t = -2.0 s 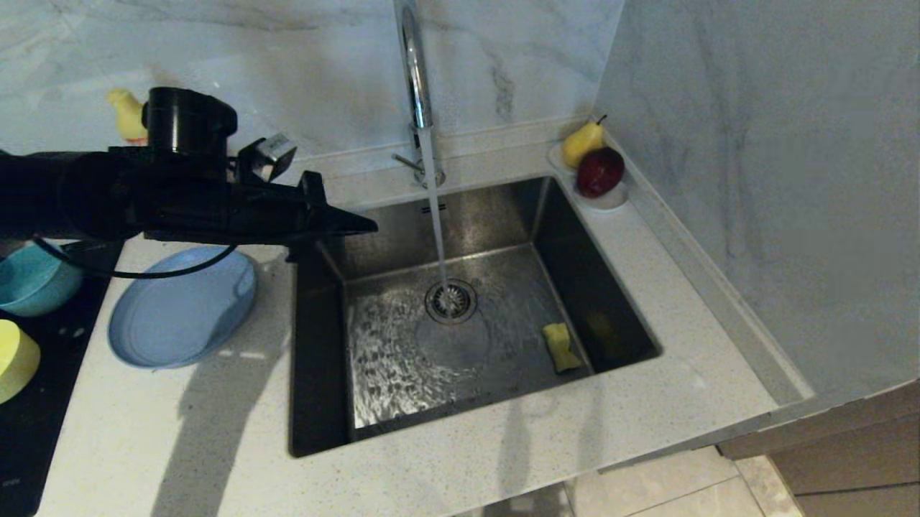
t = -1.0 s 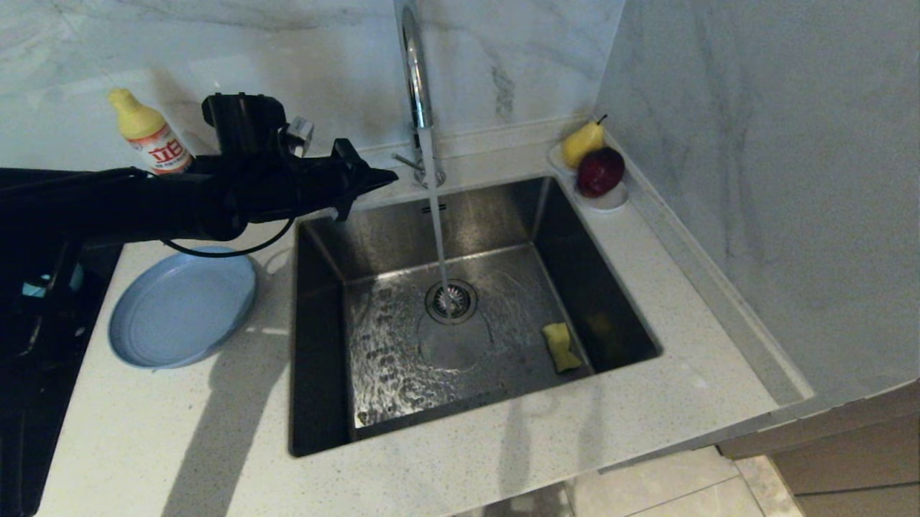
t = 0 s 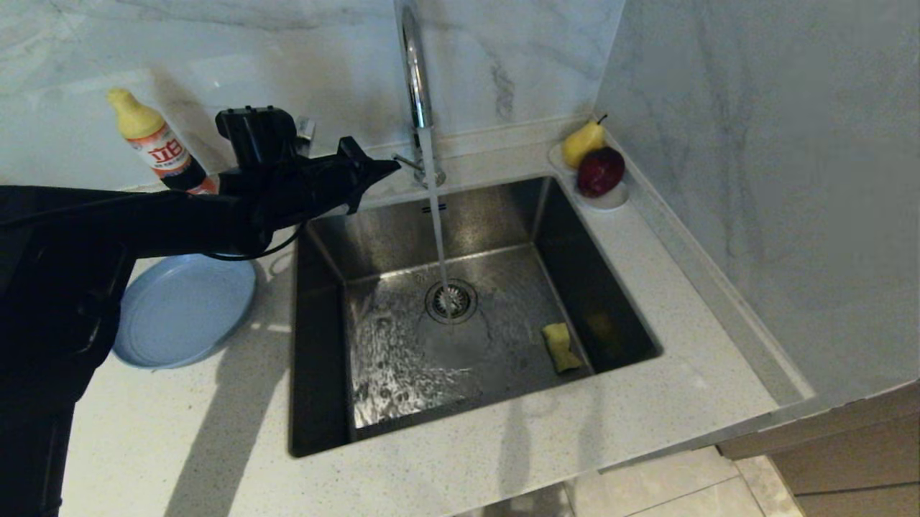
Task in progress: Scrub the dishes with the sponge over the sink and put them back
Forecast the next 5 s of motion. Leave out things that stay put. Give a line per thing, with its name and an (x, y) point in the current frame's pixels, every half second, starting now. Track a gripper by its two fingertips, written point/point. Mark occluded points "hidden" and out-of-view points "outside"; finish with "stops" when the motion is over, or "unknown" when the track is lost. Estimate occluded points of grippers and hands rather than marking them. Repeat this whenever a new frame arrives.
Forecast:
robot's left gripper: (394, 166)/(394, 165) (401, 164)/(402, 163) (403, 161)/(403, 160) (400, 158)/(401, 157) (399, 158)/(399, 157) (395, 154)/(396, 154) (392, 162)/(392, 162) (366, 152)/(366, 151) (261, 185)/(262, 185) (52, 261)/(54, 261) outside

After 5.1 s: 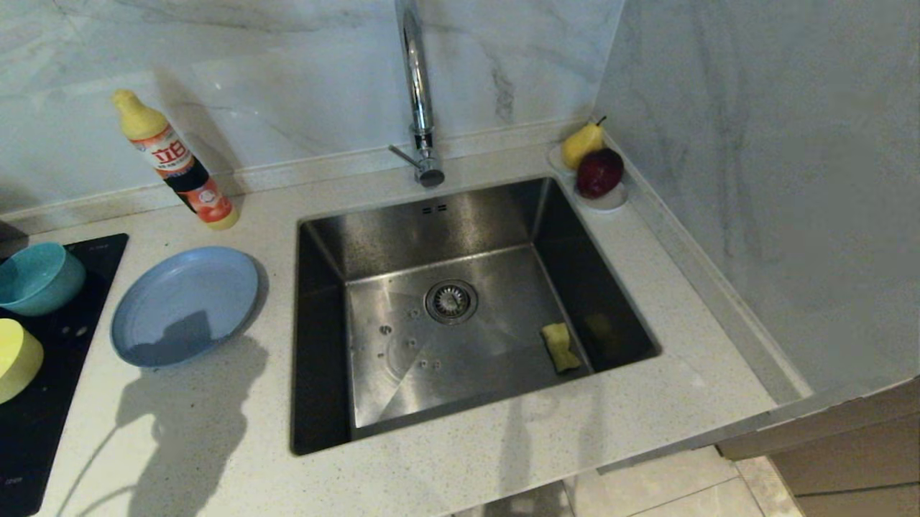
yellow bowl: (4, 362) (4, 362) (4, 362) (4, 362) (4, 362) (4, 363) (4, 367) (4, 369) (3, 378) (2, 384) (0, 389)
robot's left gripper: outside outside outside outside outside/(10, 295) outside/(19, 329) outside/(40, 352) outside/(56, 351) outside/(61, 361) (27, 386)/(28, 385) (10, 374)/(11, 374)

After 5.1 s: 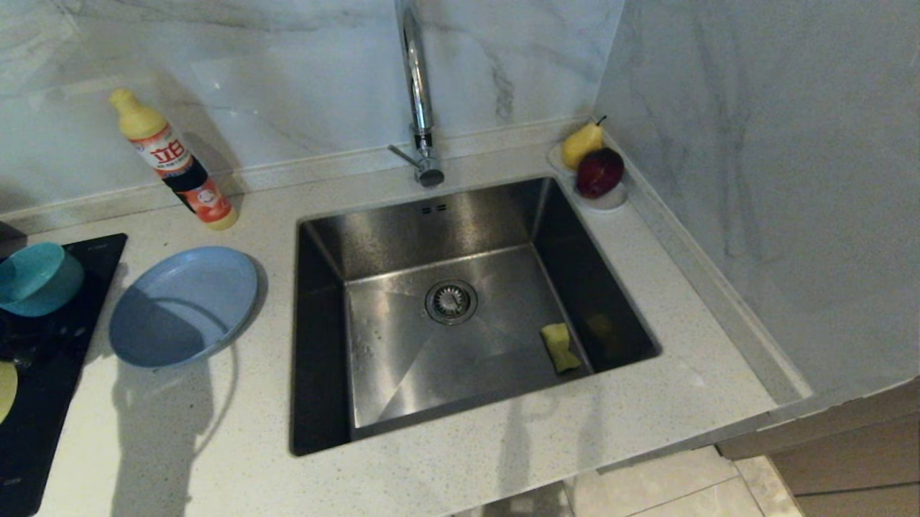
yellow bowl: (0, 391) (60, 351) (115, 316) (132, 314) (150, 312) (162, 310) stops
robot's left gripper: (2, 360)/(3, 360) (76, 298)/(77, 298) (164, 285)/(166, 284) (194, 289)/(195, 289) (198, 289)/(204, 287) (172, 282)/(219, 259) (117, 244)/(158, 220) (3, 242)/(5, 242) outside/(4, 251) outside/(48, 241) outside/(60, 236)

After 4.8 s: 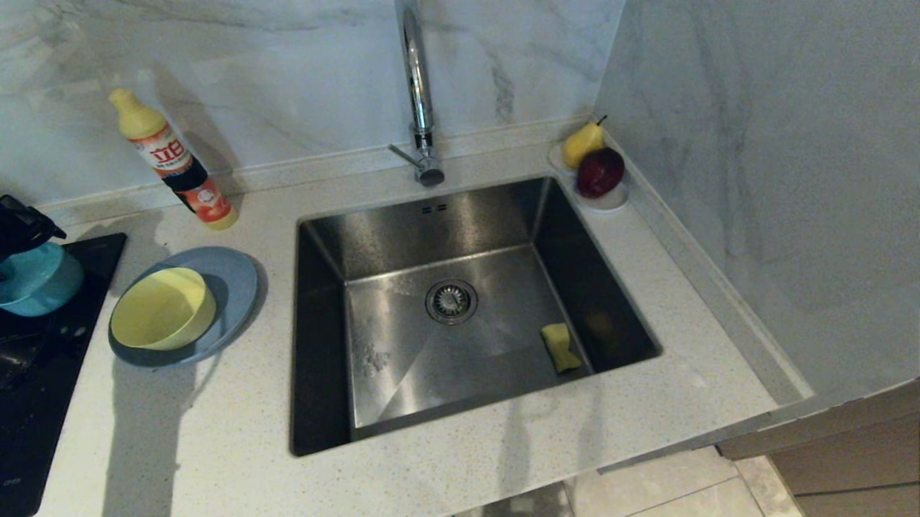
teal bowl: (34, 280) (34, 280) (34, 280) (29, 293) (26, 301) (25, 308) (24, 299) (51, 277) (86, 293) (118, 298) (137, 299)
robot's left gripper: (0, 276)/(58, 234) outside/(63, 244) (11, 296)/(77, 251) (28, 306)/(91, 261) (43, 306)/(89, 273) (62, 287)/(65, 285) (60, 271)/(63, 269) (96, 235)/(99, 233) (134, 264)/(137, 262) (166, 282)/(169, 280) (188, 267)/(191, 265)

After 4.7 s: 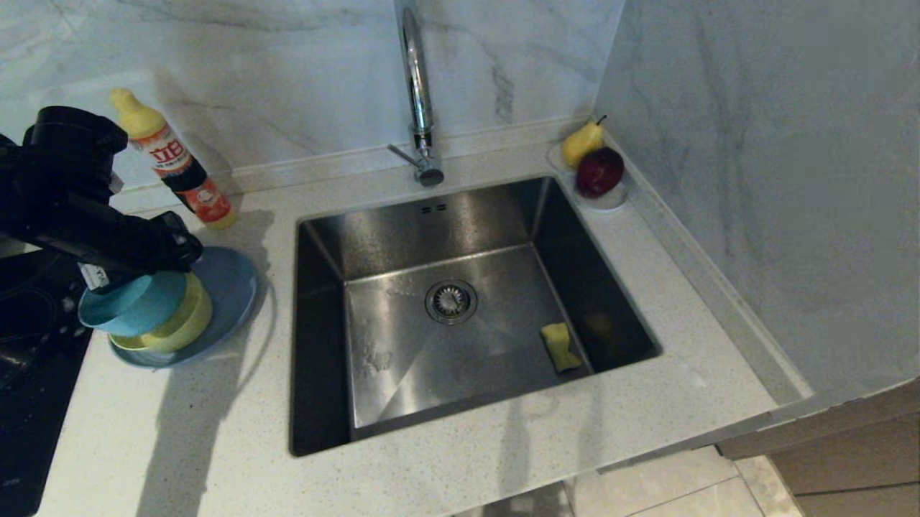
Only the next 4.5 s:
teal bowl: (132, 297) (141, 301) (143, 303) (146, 311) stops
robot's left gripper: (178, 271)/(180, 270) (186, 274)/(189, 273) (187, 277)/(190, 275) (171, 285)/(196, 275) (146, 263)/(201, 239) (187, 200)/(188, 200) (167, 185)/(168, 185) outside outside outside

